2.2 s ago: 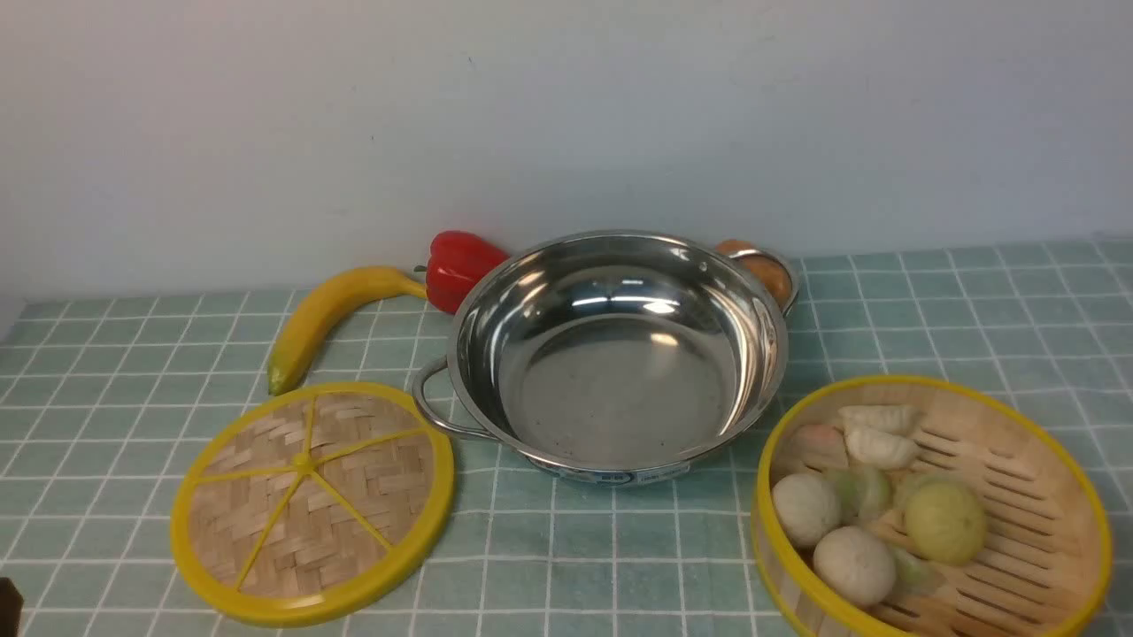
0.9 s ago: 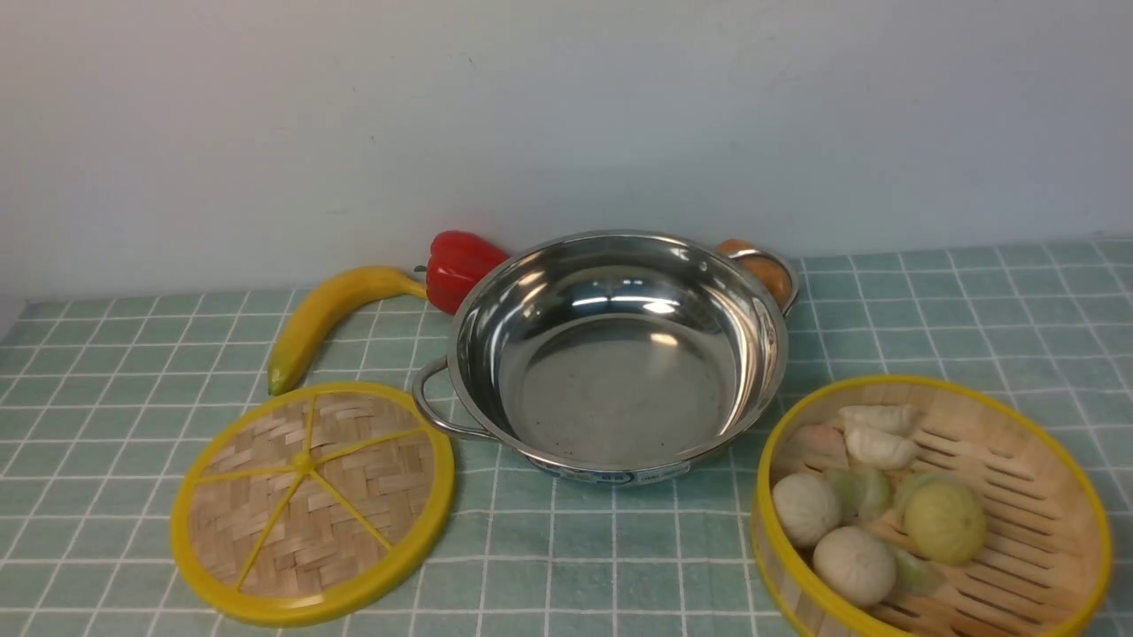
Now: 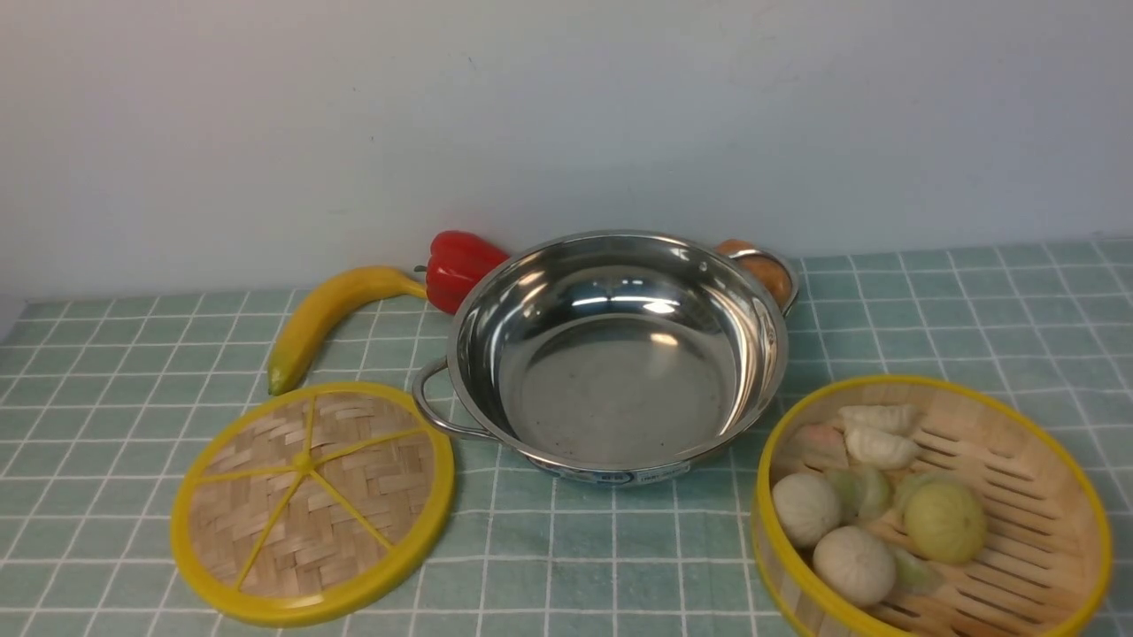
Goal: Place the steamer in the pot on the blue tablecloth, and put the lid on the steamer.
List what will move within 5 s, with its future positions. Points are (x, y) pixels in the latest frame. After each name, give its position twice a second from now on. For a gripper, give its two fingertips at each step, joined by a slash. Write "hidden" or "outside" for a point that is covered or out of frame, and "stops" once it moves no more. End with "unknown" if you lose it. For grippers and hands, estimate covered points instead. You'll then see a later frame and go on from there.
bamboo steamer with buns: (931, 520) (931, 520) (931, 520) (931, 520) (931, 520) (931, 520) (938, 529) (970, 573) (939, 561) (811, 465) (684, 369)
robot's left gripper: outside outside outside (64, 572)/(114, 559) (164, 623)/(207, 617) (176, 619)/(218, 612) (177, 619)/(219, 611) (177, 619)/(219, 612) (177, 619)/(219, 612) (181, 618)/(223, 610) (194, 614)/(235, 606)
robot's right gripper: outside outside outside outside (1104, 517)/outside (1093, 525)/outside (1077, 545)/(1105, 546) (1124, 583)/outside outside (1086, 352)/(1098, 353) (763, 225)/(771, 224)

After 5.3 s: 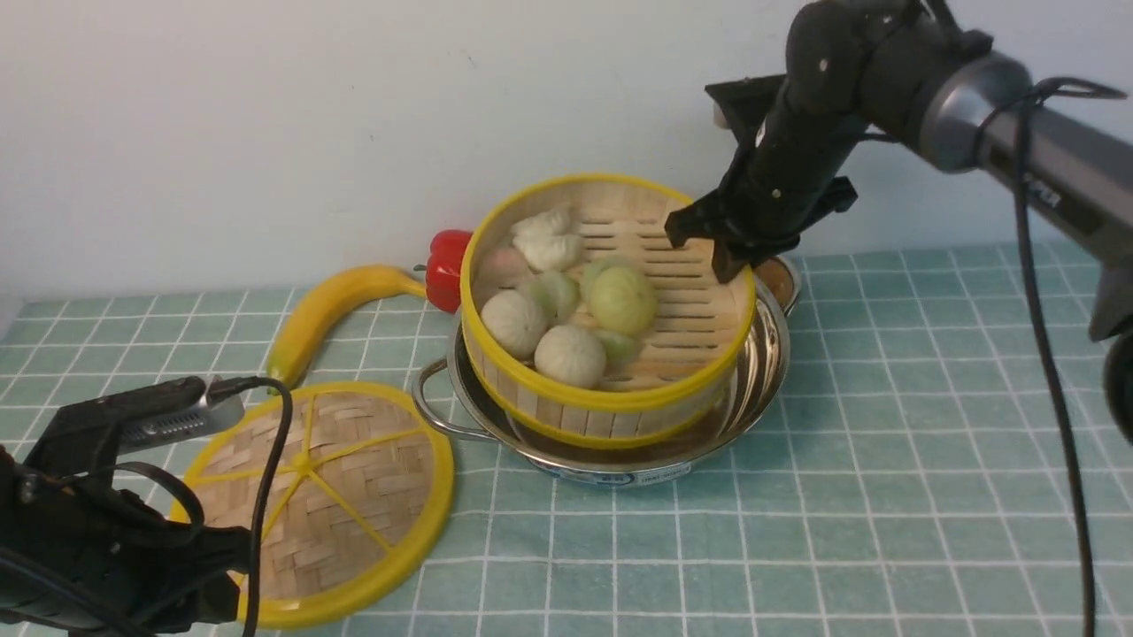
bamboo steamer with buns: (607, 311) (618, 341) (616, 350) stops
yellow-rimmed woven lid: (312, 503) (312, 503) (312, 503) (312, 503) (312, 503) (312, 503) (312, 503) (312, 503) (332, 322) (497, 285) (611, 324)
robot's left gripper: (195, 613)/(236, 605) (197, 608)/(238, 600) (196, 571)/(236, 563) (208, 482)/(246, 473) (257, 411)/(293, 408) (273, 461)/(308, 458) (286, 435)/(319, 431) (301, 467)/(321, 464) (187, 309)/(207, 312) (540, 204)/(558, 210) (610, 291)/(626, 298)
robot's right gripper: (721, 270)/(729, 269) (728, 313)/(735, 312) (711, 314)/(735, 310) (705, 205)/(761, 198) outside outside outside outside outside outside outside

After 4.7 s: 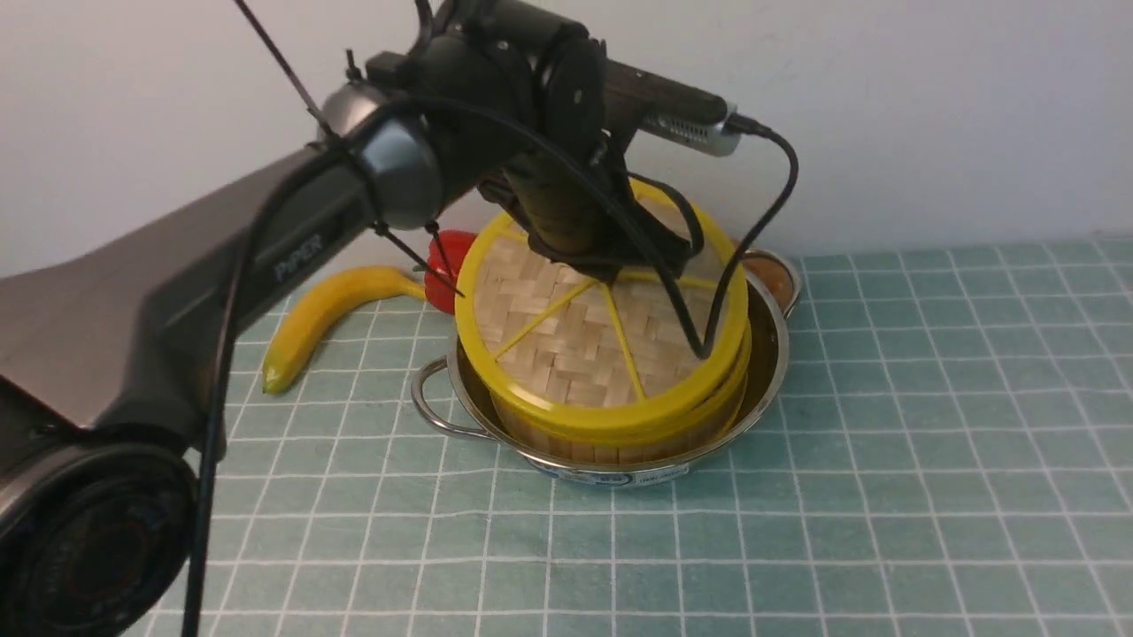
yellow-rimmed woven lid: (602, 308) (615, 330) stops
robot's left gripper: (600, 265)/(617, 272) (618, 284)/(634, 291) (616, 289)/(632, 296) (611, 287)/(627, 294) (584, 250)/(630, 272) outside/(526, 34) (400, 48)/(400, 49) (259, 393)/(259, 393) (193, 444)/(202, 447) (29, 320)/(45, 323) outside

